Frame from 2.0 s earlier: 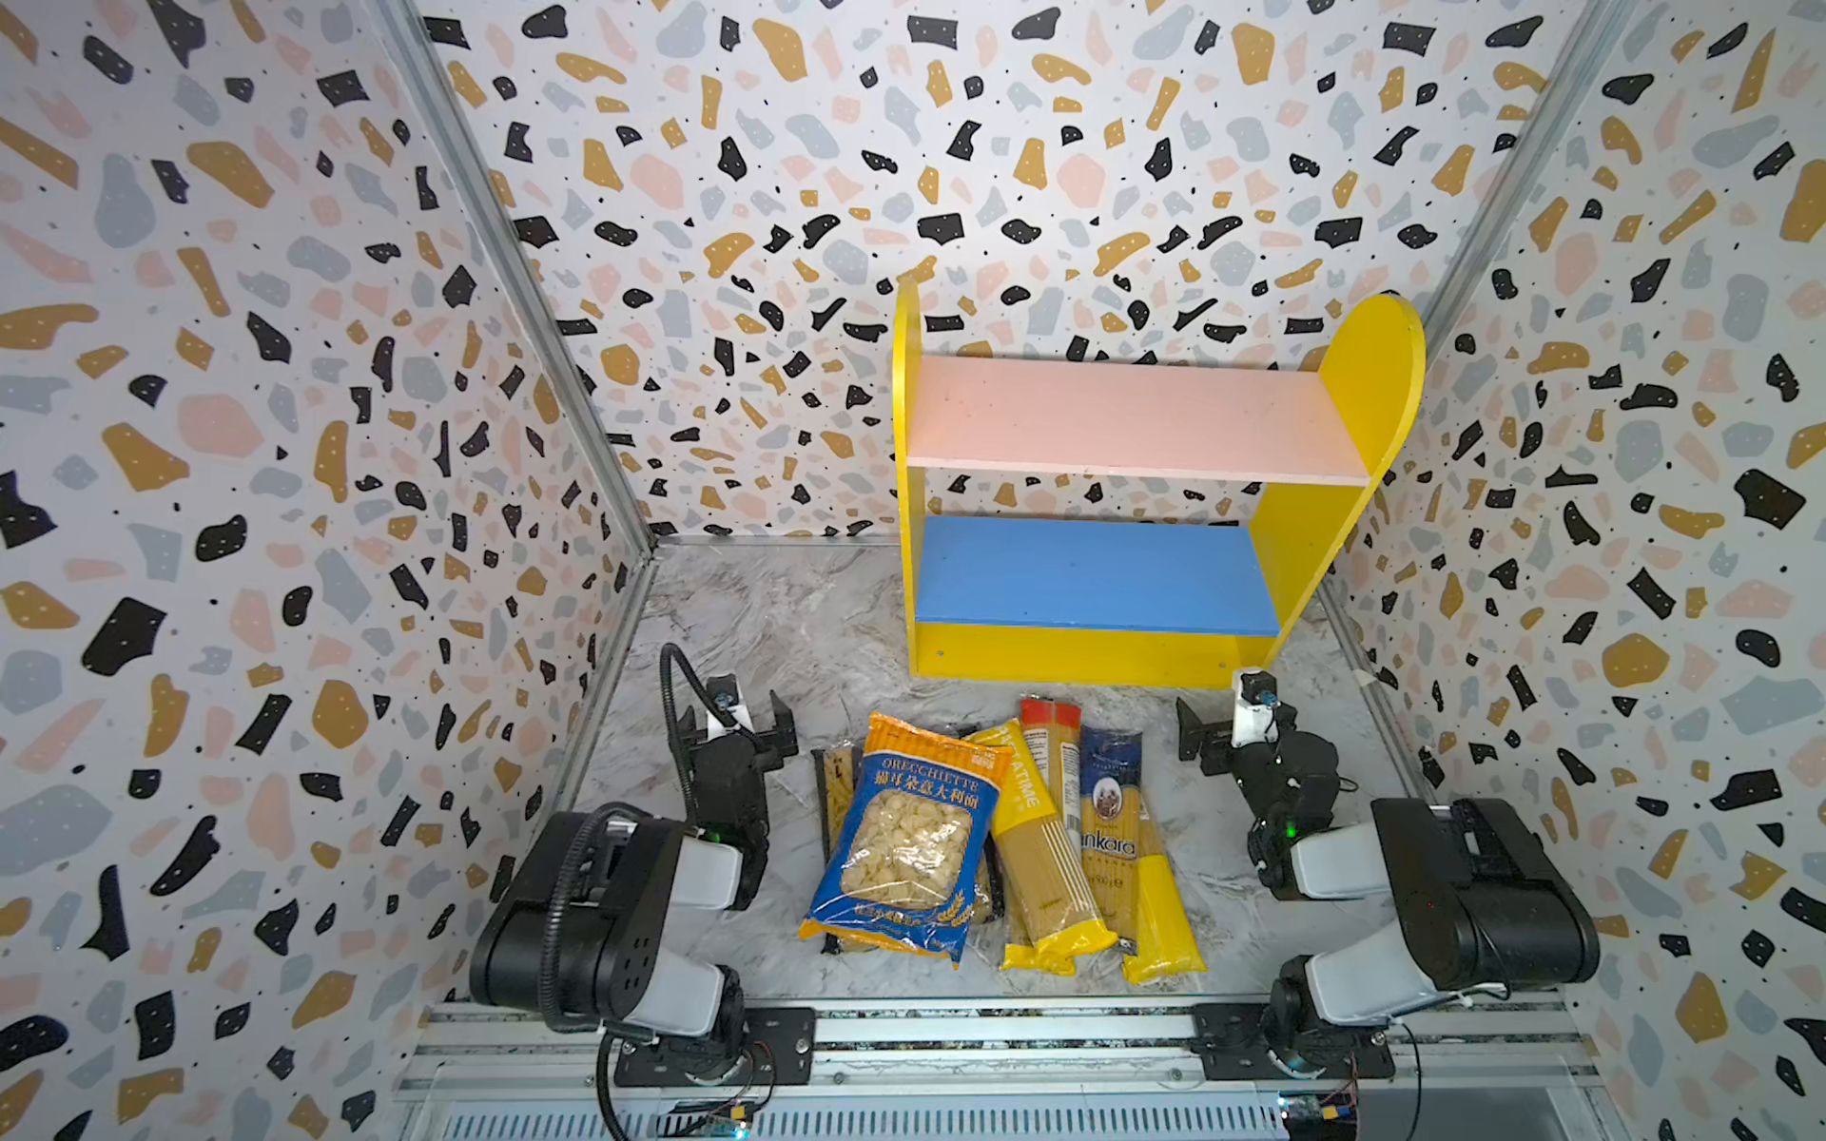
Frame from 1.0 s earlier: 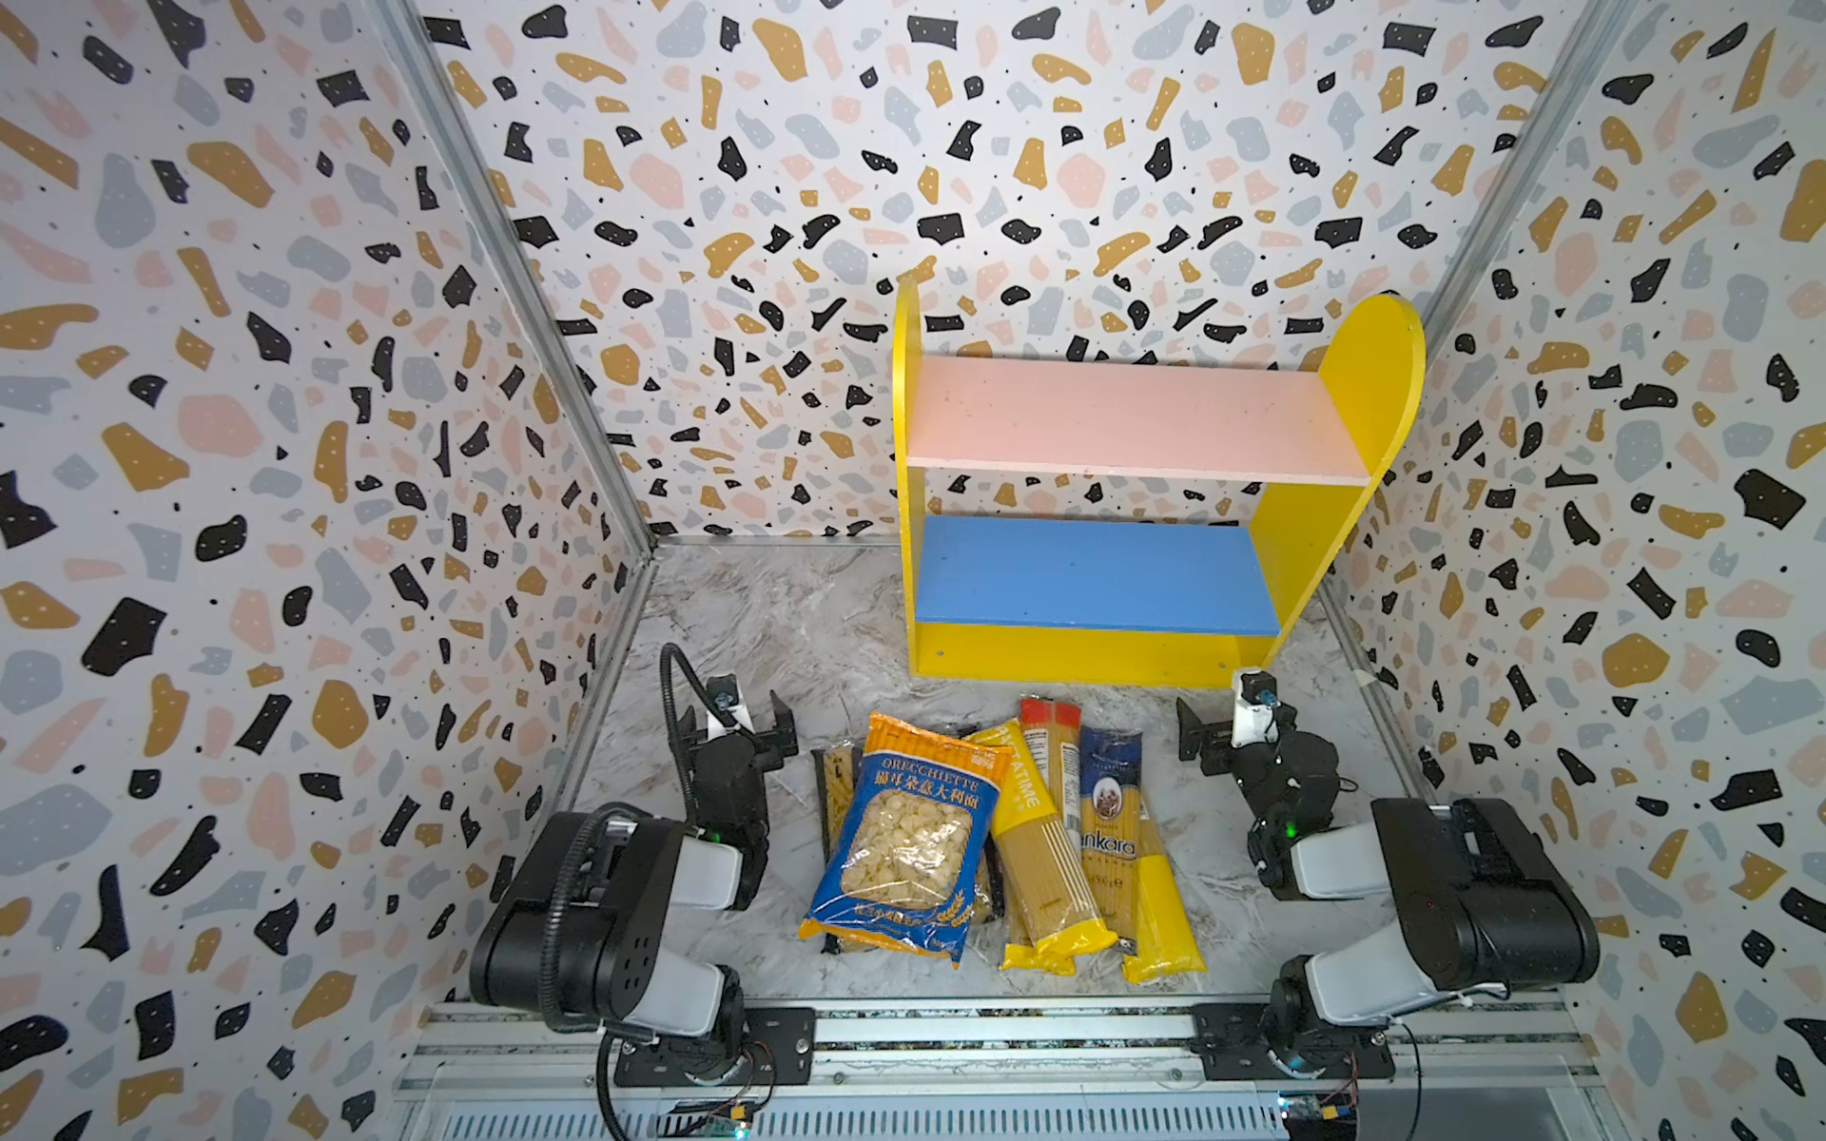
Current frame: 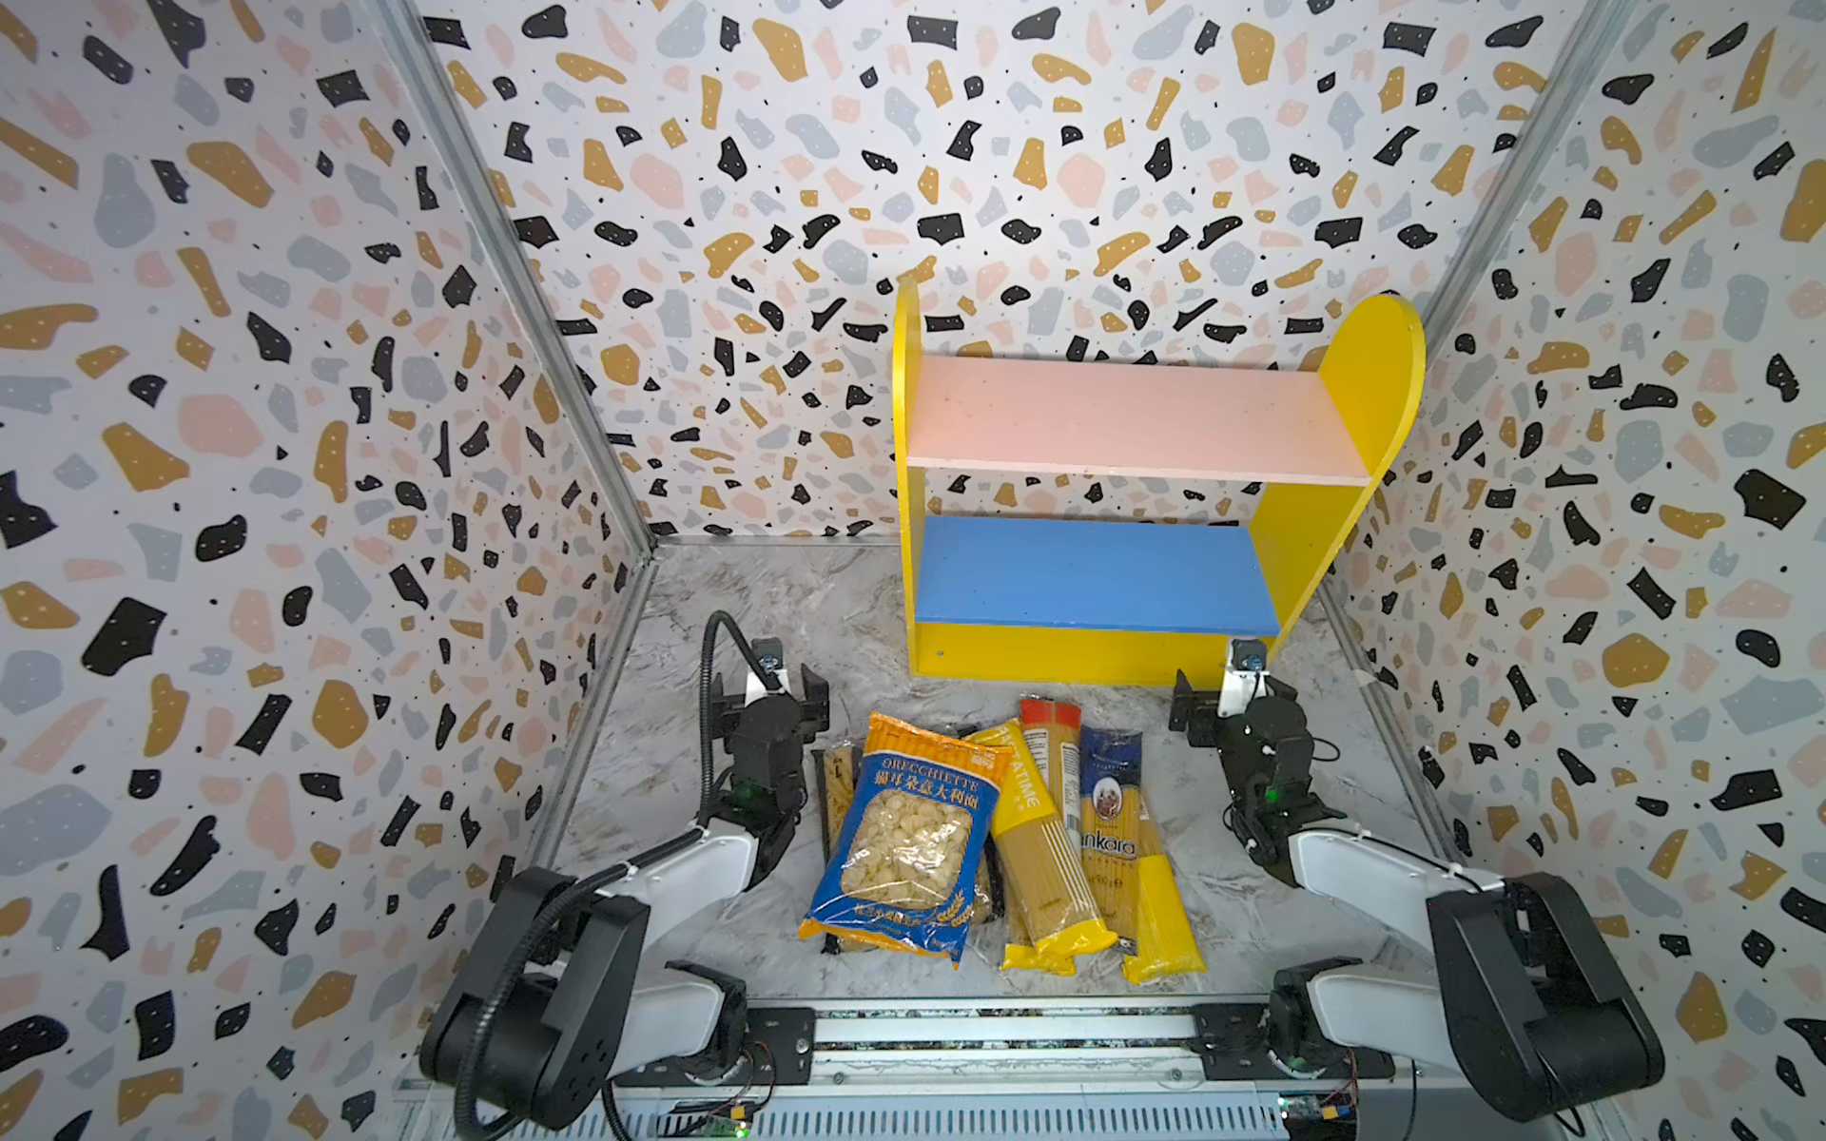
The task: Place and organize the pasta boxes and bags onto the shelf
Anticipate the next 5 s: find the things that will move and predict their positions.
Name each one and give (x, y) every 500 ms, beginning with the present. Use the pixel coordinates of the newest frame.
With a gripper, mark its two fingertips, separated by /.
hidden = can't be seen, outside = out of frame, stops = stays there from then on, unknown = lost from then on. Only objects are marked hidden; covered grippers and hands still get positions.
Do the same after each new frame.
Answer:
spaghetti bag with yellow ends: (1036, 841) (1036, 841) (1036, 841) (1036, 841) (1036, 839) (1049, 829) (1084, 812) (1090, 789) (1087, 729) (1068, 645) (1023, 586)
robot's left gripper: (723, 675)/(802, 669) (769, 657)/(852, 644) (793, 658)/(874, 647) (789, 715)/(869, 705) (786, 721)/(869, 713) (787, 716)/(871, 712) (788, 713)/(872, 709) (791, 712)/(875, 708) (789, 710)/(875, 707) (789, 708)/(874, 707) (807, 708)/(890, 711)
robot's right gripper: (1183, 673)/(1257, 675) (1153, 638)/(1228, 643) (1096, 756)/(1170, 750) (1025, 891)/(1098, 859) (1020, 906)/(1082, 876) (1048, 889)/(1077, 876) (1100, 862)/(1125, 857) (1097, 850)/(1119, 845) (1092, 788)/(1112, 784) (1064, 697)/(1083, 698) (1011, 621)/(1027, 625)

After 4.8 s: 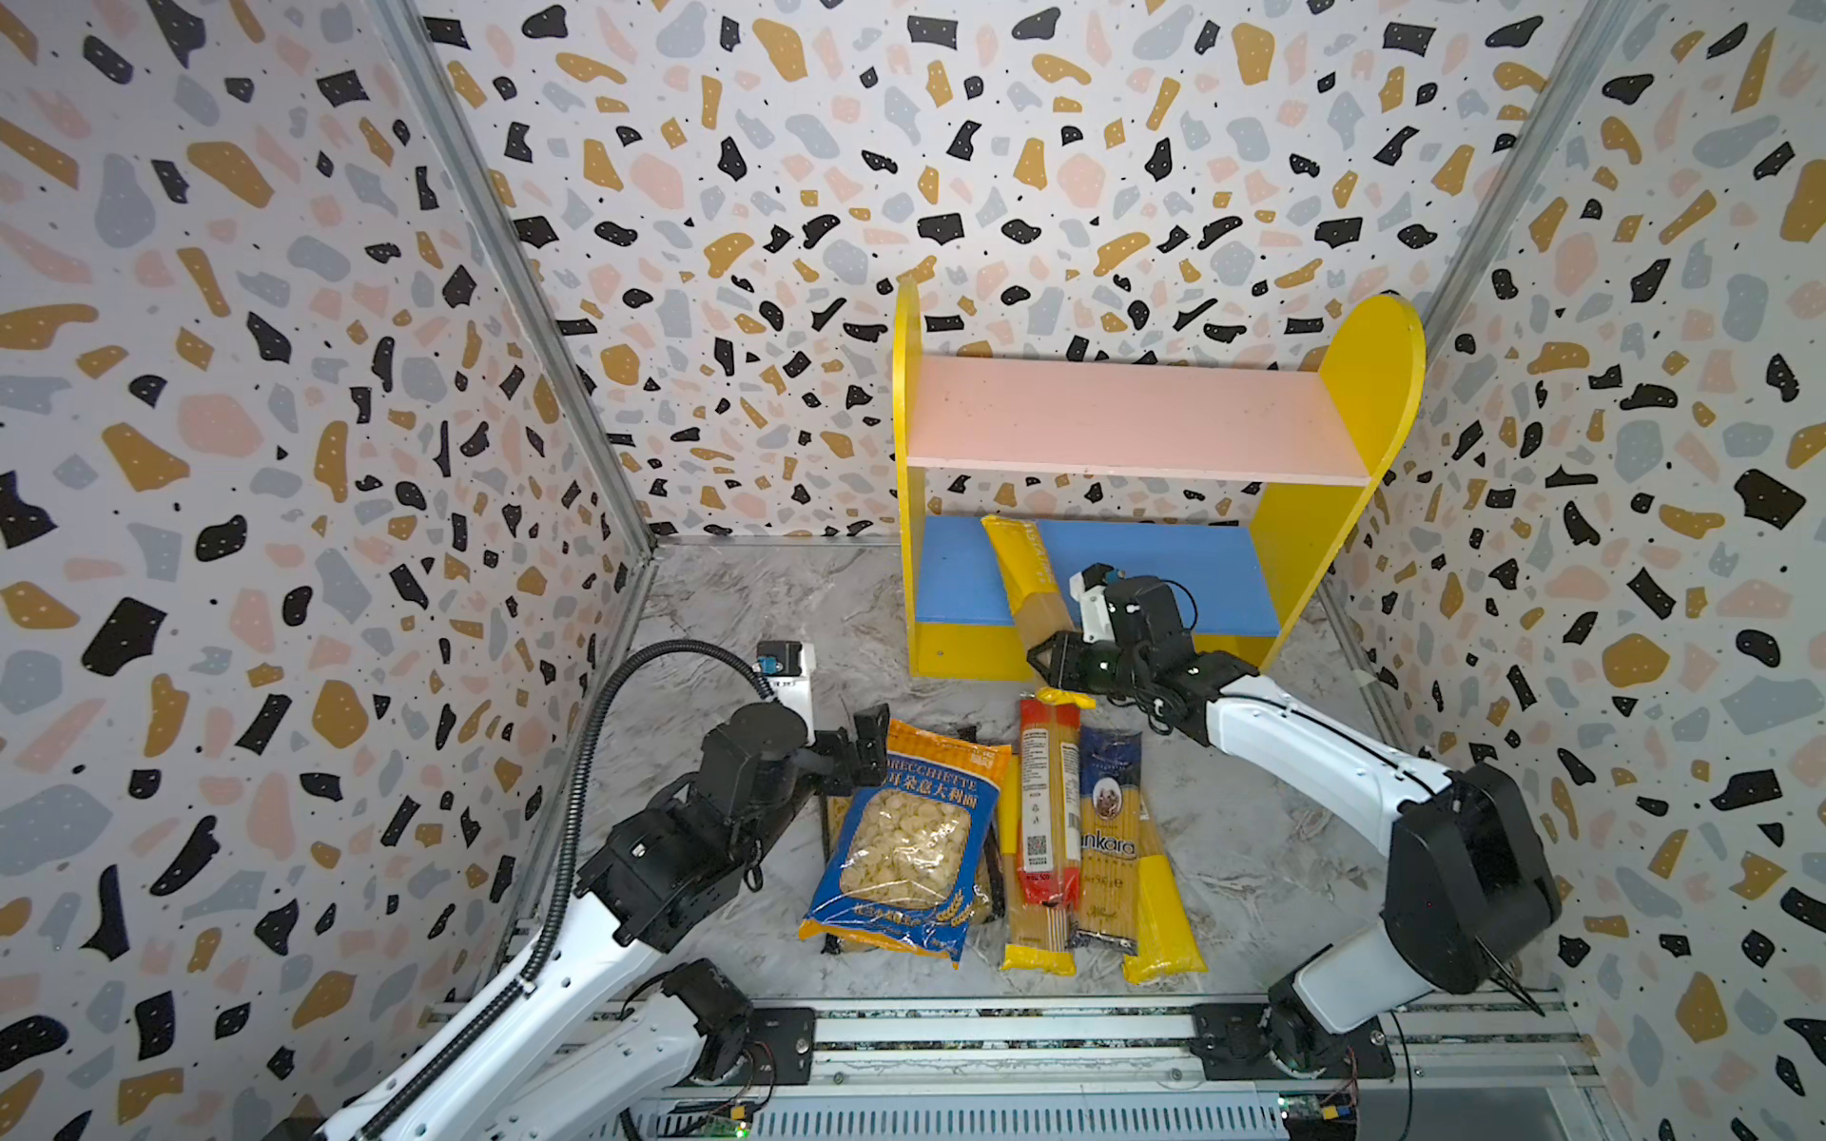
spaghetti bag with yellow ends: (1036, 605) (1004, 559) (963, 561) (940, 562) stops
robot's left gripper: (804, 709)/(887, 711) (810, 708)/(892, 714) (807, 709)/(890, 716) (801, 715)/(885, 723) (816, 729)/(896, 740) (918, 776)/(991, 803) (1000, 843)/(1075, 892) (985, 833)/(1062, 877) (930, 825)/(1008, 866) (903, 824)/(982, 862) (896, 820)/(975, 857)
robot's right gripper: (1031, 653)/(1048, 656) (987, 599)/(1002, 605) (919, 576)/(947, 587) (922, 574)/(953, 585) (988, 619)/(1029, 625) (1086, 816)/(1136, 819) (1125, 863)/(1177, 869) (1106, 896)/(1157, 897) (1075, 906)/(1140, 901) (1095, 899)/(1129, 896) (1116, 878)/(1143, 880)

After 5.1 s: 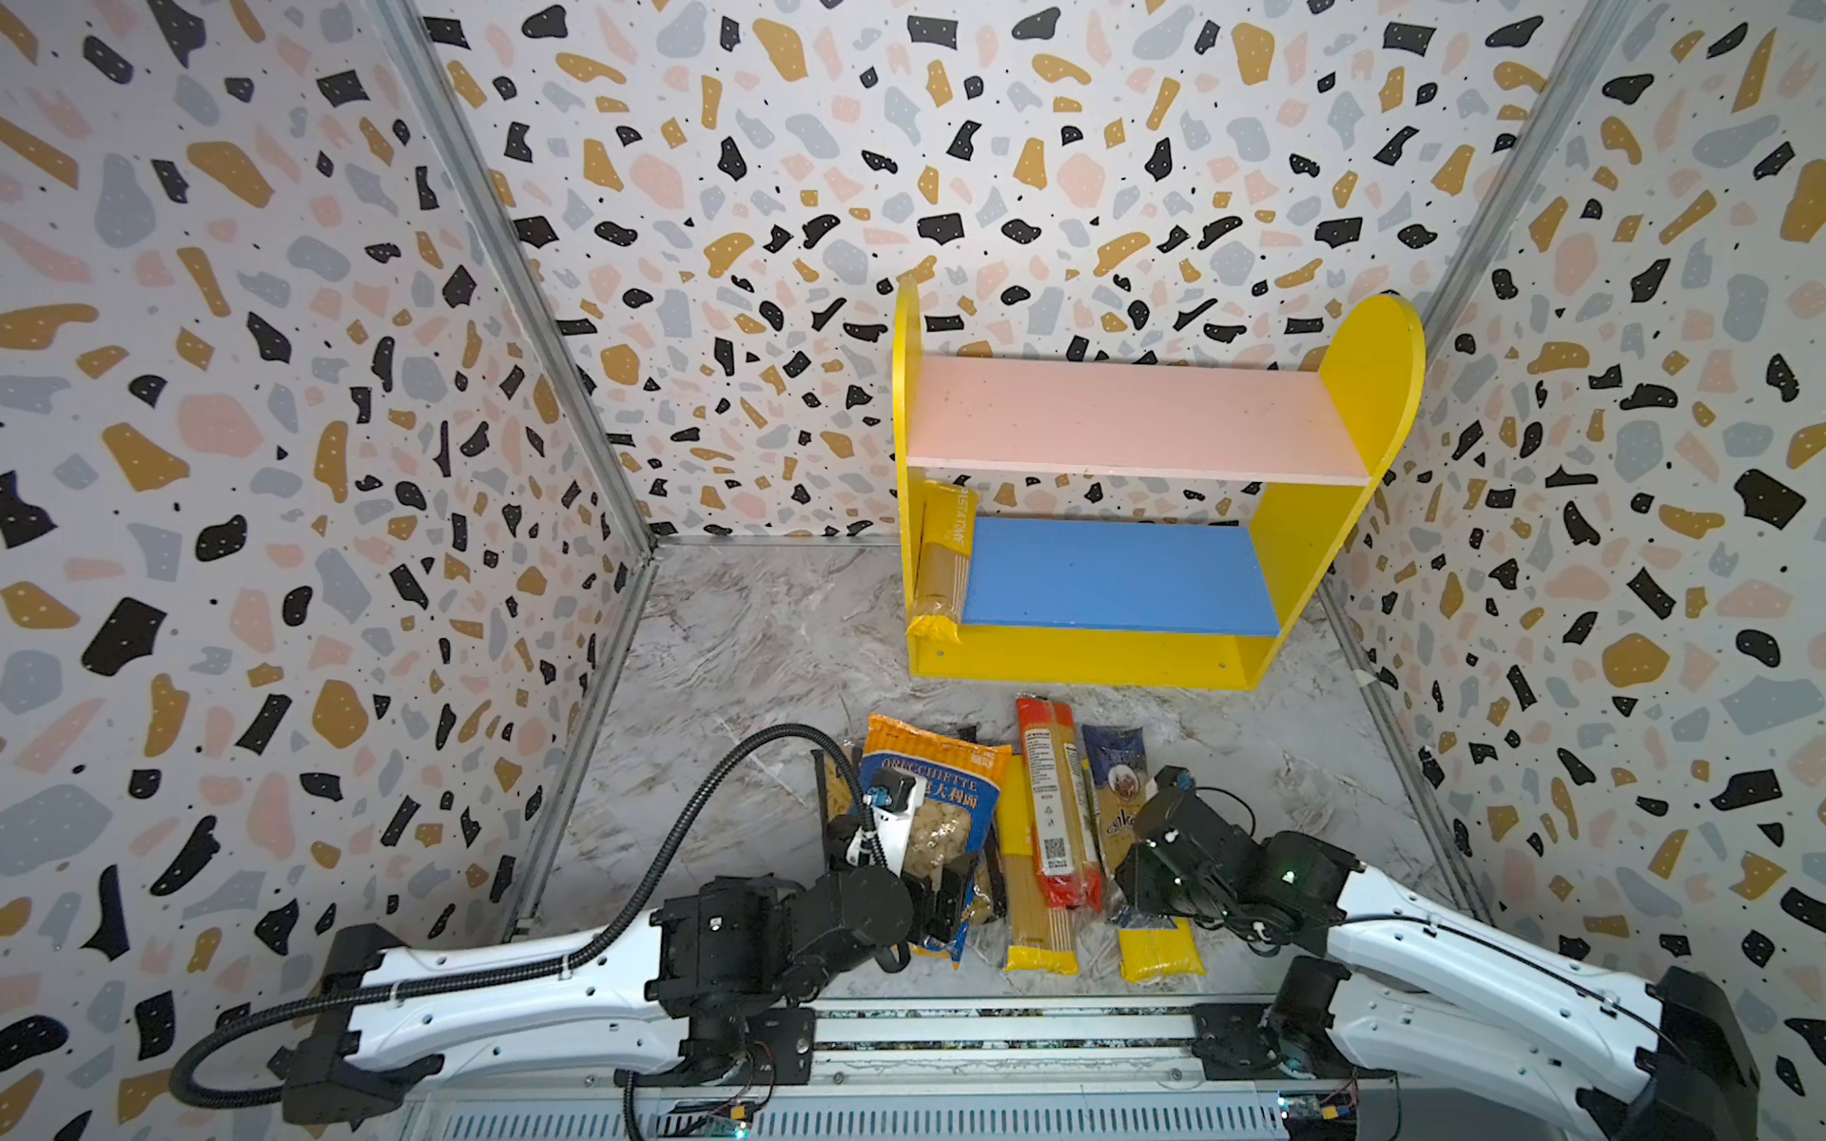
dark blue spaghetti bag: (1124, 827) (1116, 816) (1096, 805) (1080, 794) (1074, 746) (1070, 647) (1052, 590) (1010, 565) stops
robot's left gripper: (896, 820)/(975, 857) (909, 815)/(990, 851) (896, 804)/(981, 834) (878, 798)/(964, 825) (879, 790)/(966, 817) (877, 772)/(963, 794) (885, 751)/(967, 771) (878, 740)/(958, 760) stops
robot's right gripper: (1120, 874)/(1147, 878) (1107, 862)/(1127, 869) (1100, 847)/(1114, 856) (1093, 837)/(1104, 846) (1092, 785)/(1100, 794) (1093, 690)/(1098, 700) (1067, 605)/(1075, 616) (1022, 593)/(1032, 603) (1020, 592)/(1036, 600) (1014, 591)/(1043, 601) (1035, 563)/(1078, 575)

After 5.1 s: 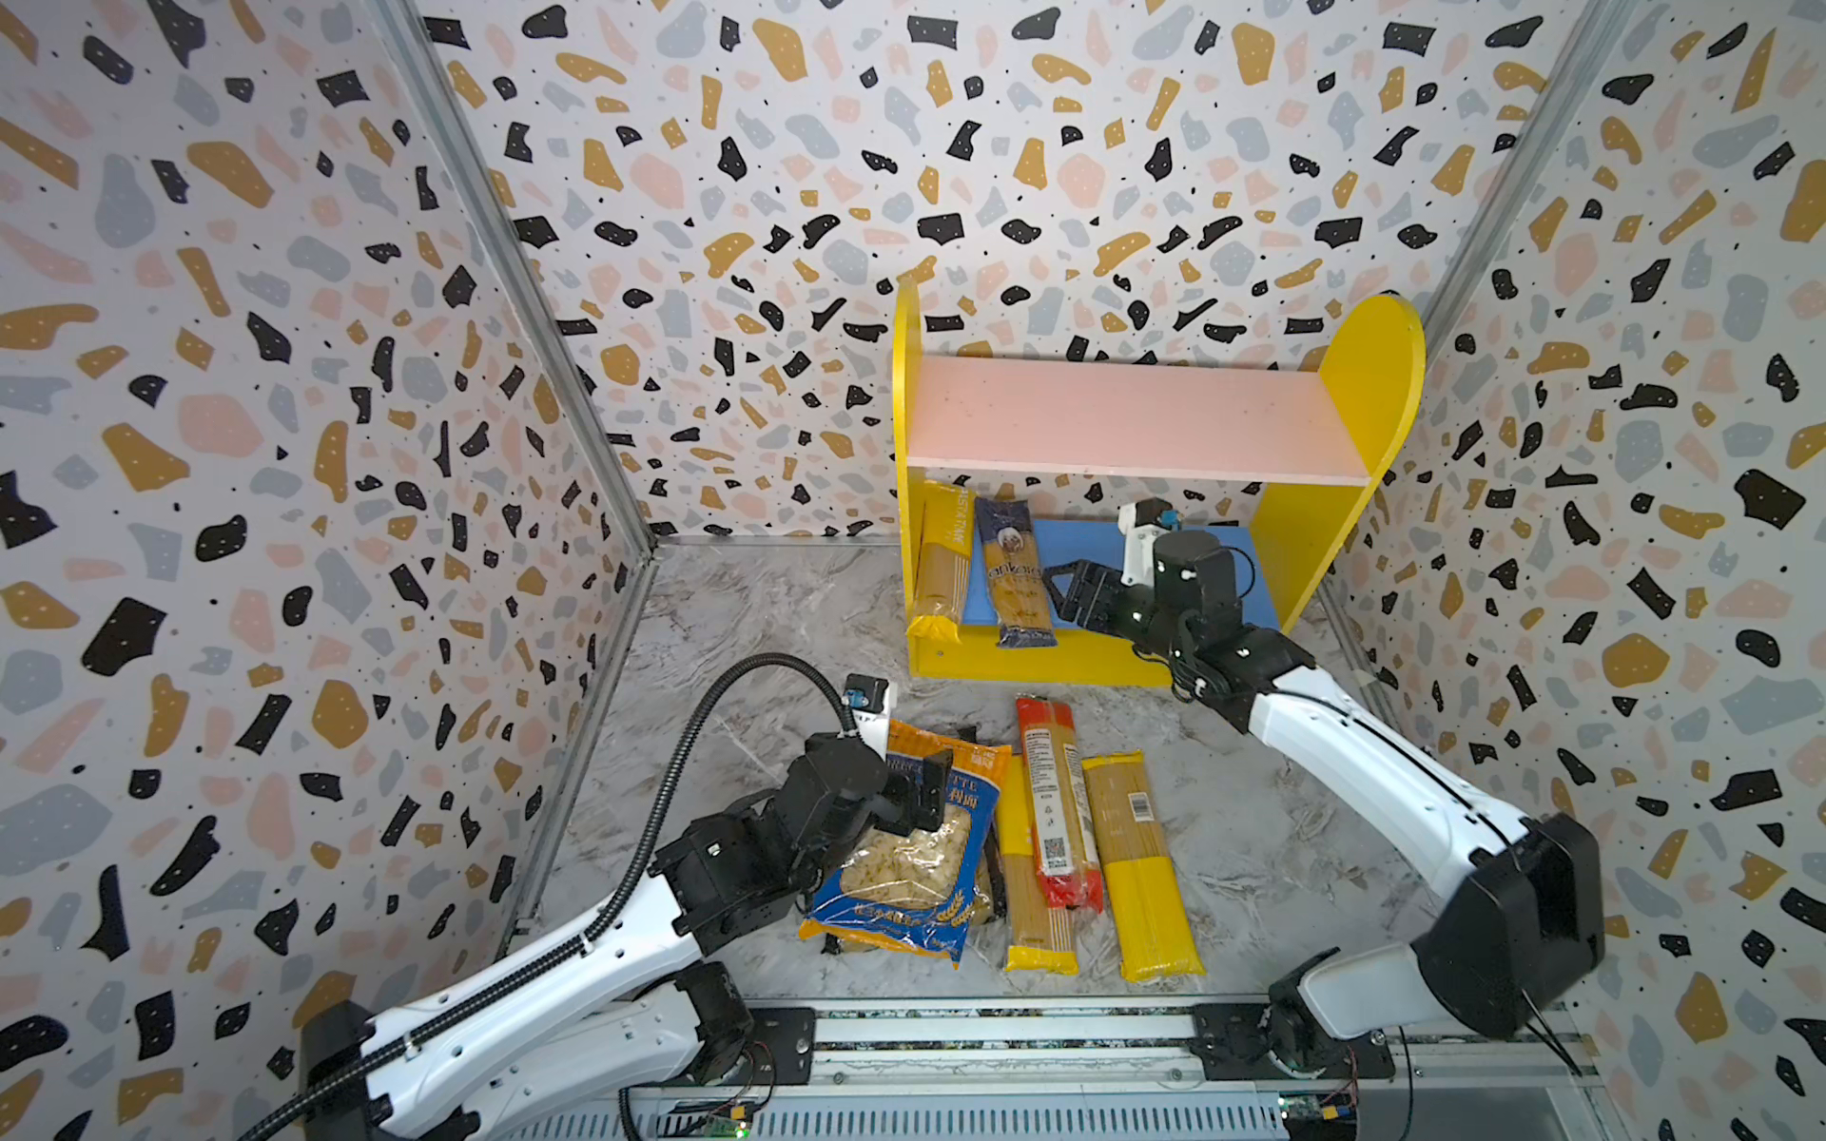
robot's left gripper: (868, 736)/(949, 756) (940, 774)/(1014, 807) (1003, 838)/(1081, 881) (935, 828)/(1014, 856) (906, 836)/(984, 858) (899, 829)/(977, 848) (889, 829)/(966, 848) (883, 830)/(960, 849) stops
robot's right gripper: (1043, 575)/(1086, 587) (1146, 697)/(1196, 708) (1155, 786)/(1206, 794) (1131, 796)/(1181, 804) (1107, 794)/(1158, 799) (1099, 871)/(1170, 873) (1116, 922)/(1193, 927) (1121, 912)/(1182, 913) (1123, 905)/(1160, 905) (1108, 898)/(1141, 903) (1103, 891)/(1129, 899)

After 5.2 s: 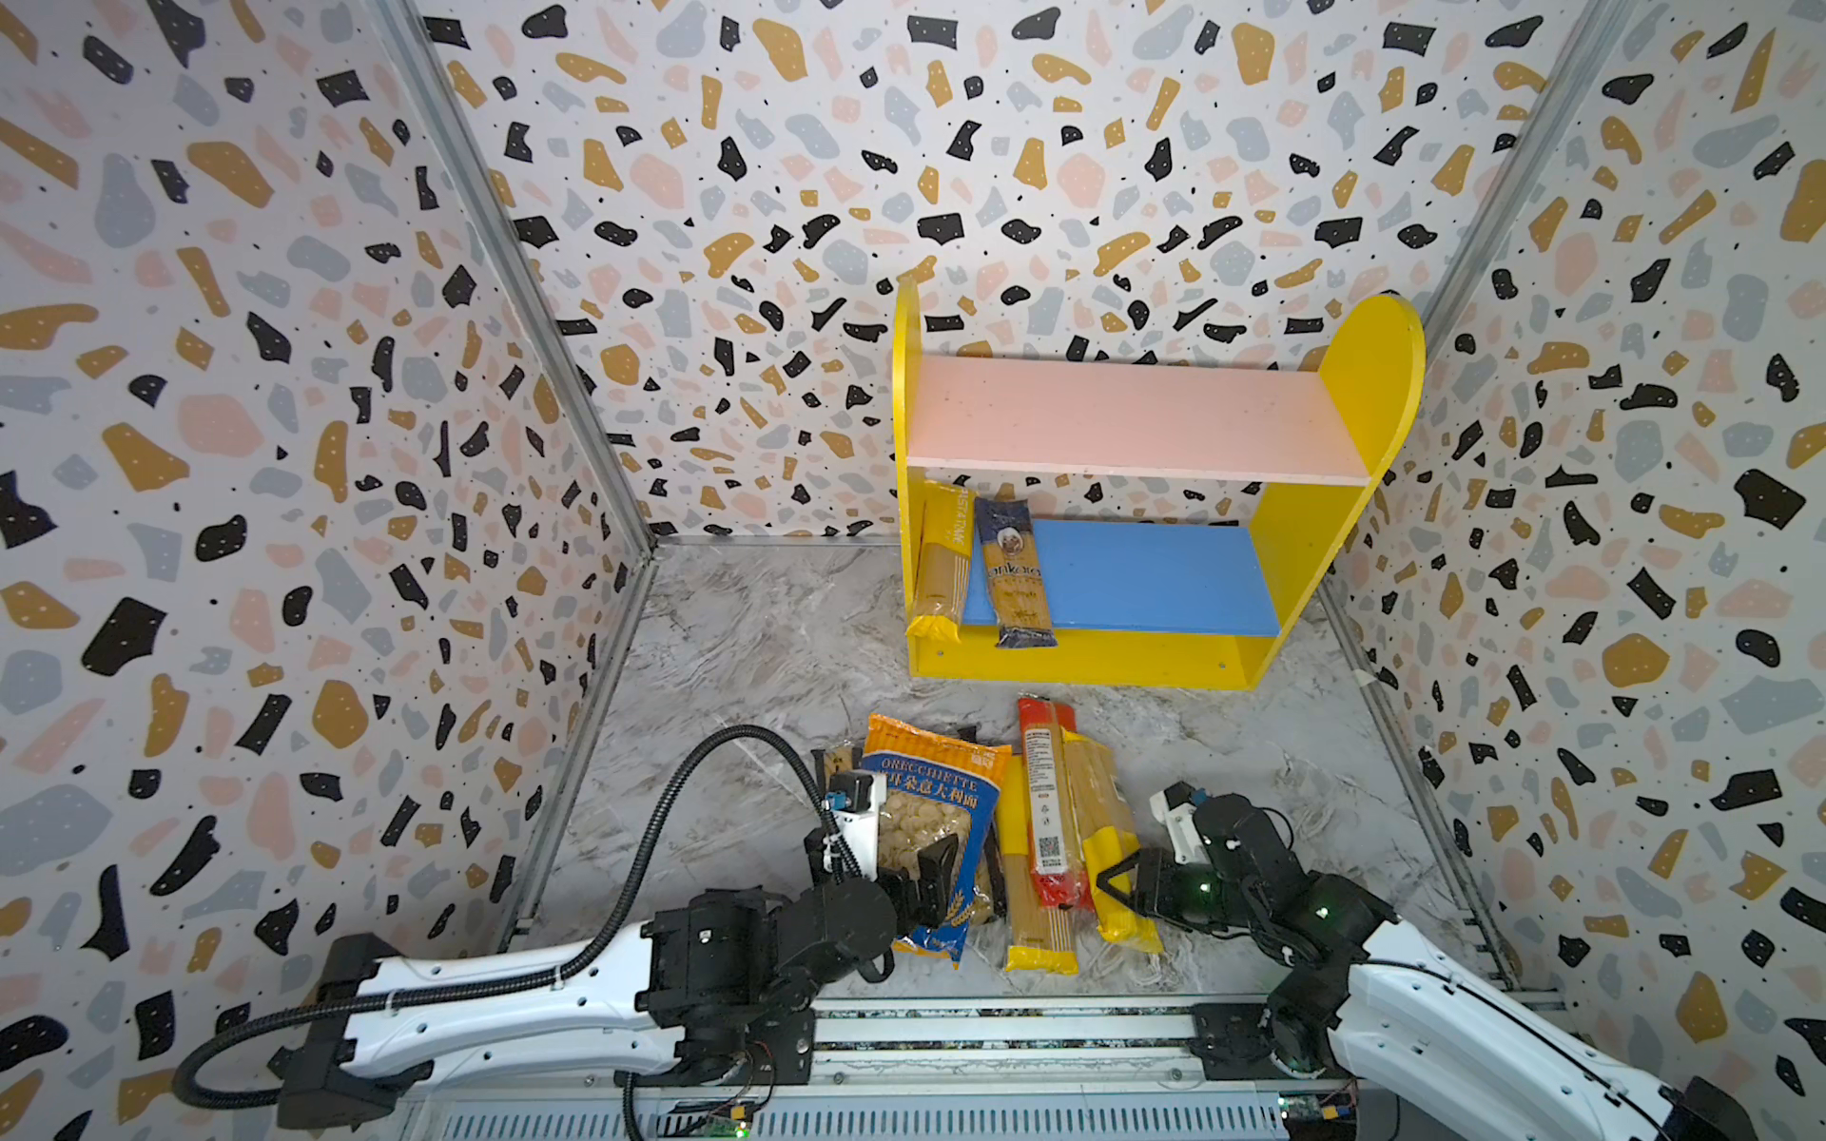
half-yellow, half-clear spaghetti bag: (1107, 841) (1103, 825) (1103, 790) (1103, 727) (1099, 652) (1096, 577) (1083, 561) (1065, 569) stops
robot's left gripper: (876, 824)/(955, 841) (892, 812)/(974, 831) (898, 798)/(983, 819) (916, 779)/(1004, 805) (940, 745)/(1025, 773) (915, 727)/(997, 751) (901, 730)/(981, 752) (883, 731)/(964, 752) (873, 736)/(954, 756) (855, 742)/(937, 757) (860, 785)/(935, 795)
robot's right gripper: (1099, 883)/(1121, 893) (1103, 866)/(1119, 876) (1103, 835)/(1114, 846) (1113, 762)/(1122, 774) (1108, 650)/(1118, 664) (1086, 586)/(1099, 599) (1069, 580)/(1088, 589) (1062, 591)/(1083, 598) (1053, 582)/(1092, 592) (1088, 590)/(1135, 599) (1093, 711)/(1143, 711)

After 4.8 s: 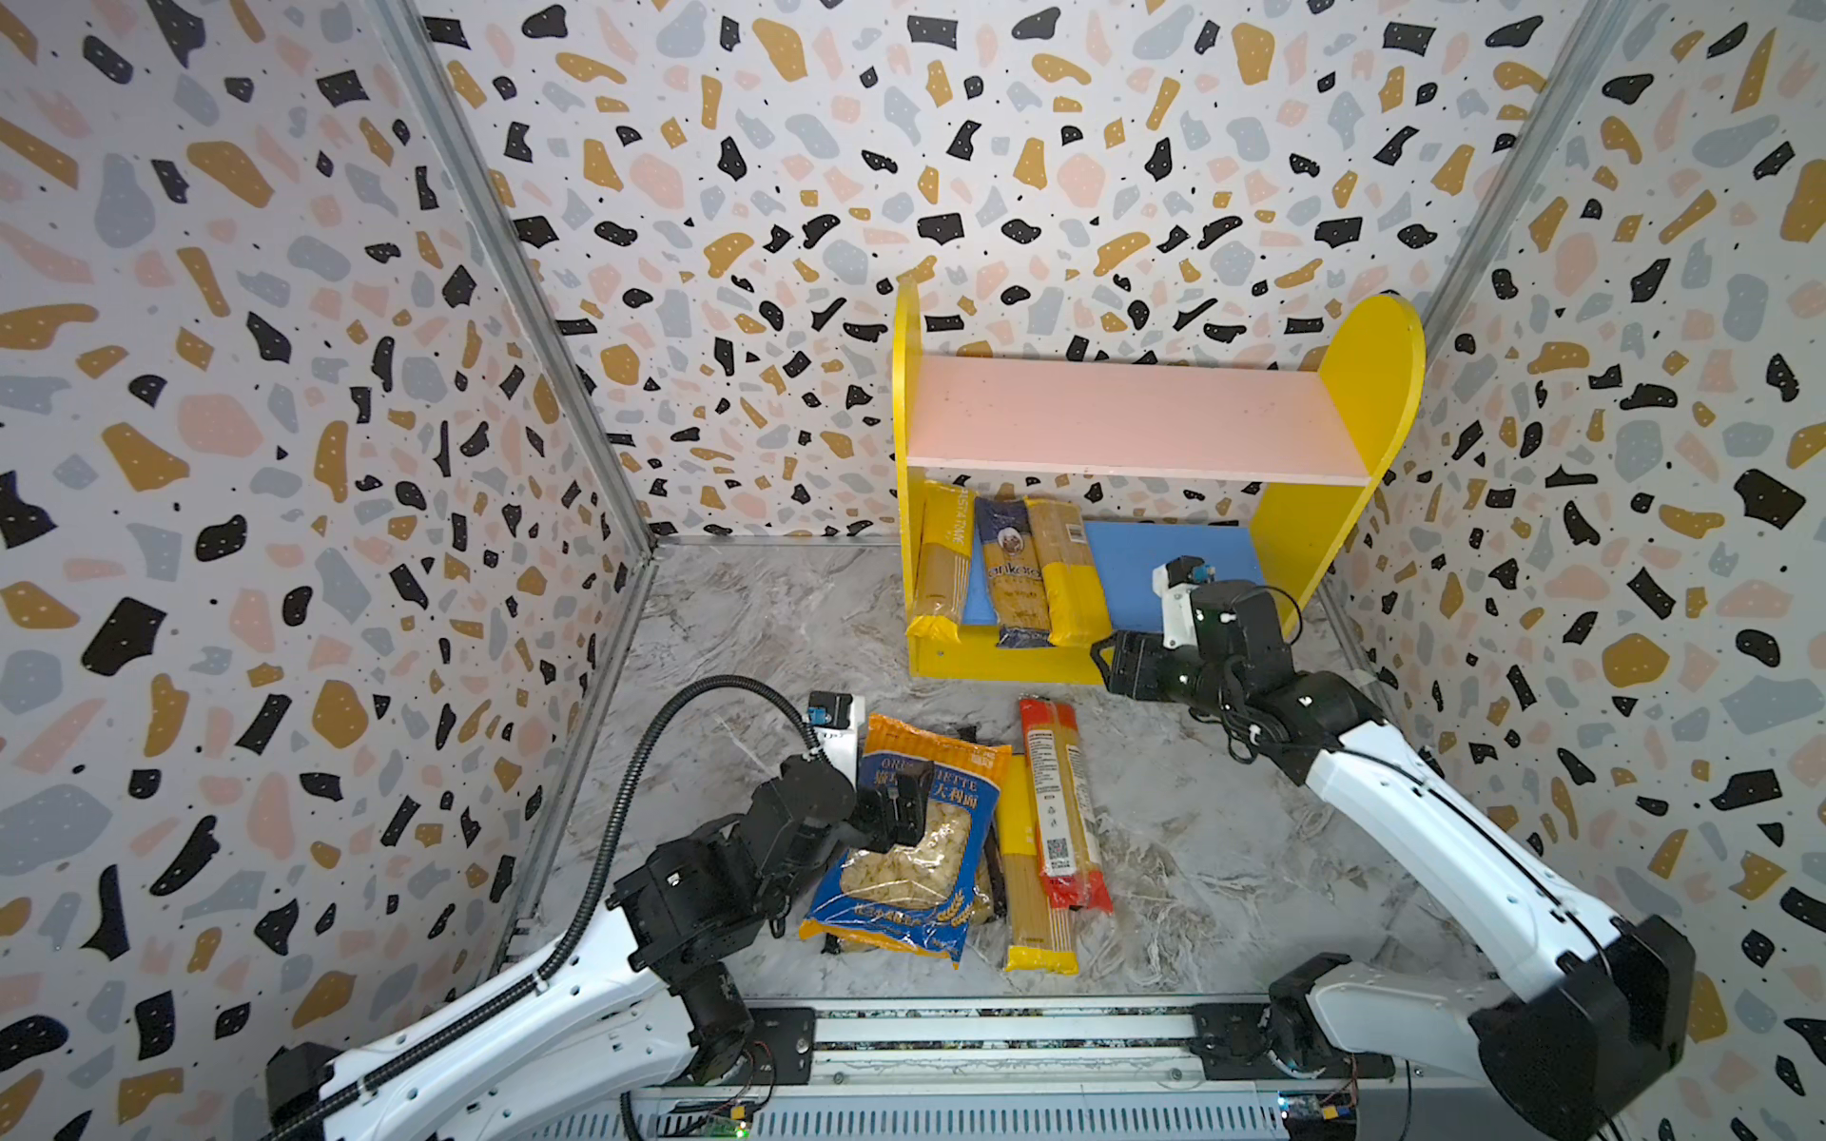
red spaghetti bag: (1061, 802) (1061, 802) (1061, 802) (1060, 799) (1050, 788) (1049, 785) (1102, 821) (1155, 827) (1173, 762) (1193, 659) (1161, 594)
robot's left gripper: (851, 755)/(931, 768) (885, 838)/(956, 850) (962, 864)/(1038, 895) (936, 841)/(1012, 868) (918, 845)/(993, 871) (906, 843)/(981, 869) (903, 843)/(979, 869) (916, 842)/(993, 869) (936, 828)/(1016, 859) (932, 798)/(1016, 829) (917, 754)/(999, 776)
robot's right gripper: (1093, 650)/(1143, 654) (1086, 810)/(1135, 805) (1073, 861)/(1129, 856) (1047, 861)/(1104, 856) (1028, 843)/(1083, 840) (1034, 828)/(1056, 827) (1098, 860)/(1116, 861) (1148, 869)/(1165, 870) (1163, 805)/(1181, 806) (1173, 696)/(1189, 700) (1146, 620)/(1161, 624)

